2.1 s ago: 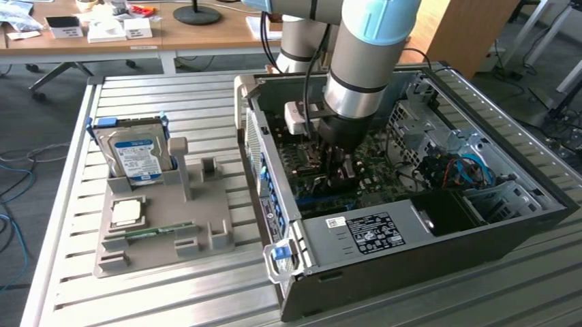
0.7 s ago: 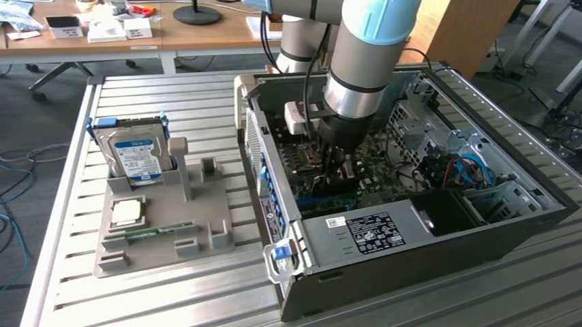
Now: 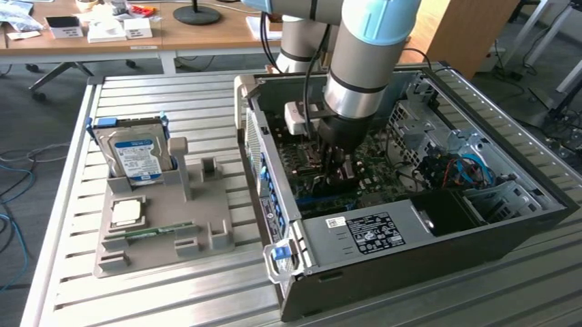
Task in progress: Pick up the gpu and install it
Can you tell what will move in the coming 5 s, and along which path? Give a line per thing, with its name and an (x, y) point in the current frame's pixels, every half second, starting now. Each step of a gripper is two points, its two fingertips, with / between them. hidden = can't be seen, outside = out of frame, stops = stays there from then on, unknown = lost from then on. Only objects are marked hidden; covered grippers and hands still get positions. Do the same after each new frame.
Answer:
gripper: (325, 180)/(328, 187) (325, 180)/(328, 188) (325, 180)/(328, 188) (324, 181)/(327, 188) (324, 181)/(327, 188) (324, 181)/(327, 188) (324, 181)/(327, 189) (323, 178)/(328, 191) (323, 176)/(329, 192) (324, 173)/(330, 189) (325, 167)/(331, 183)

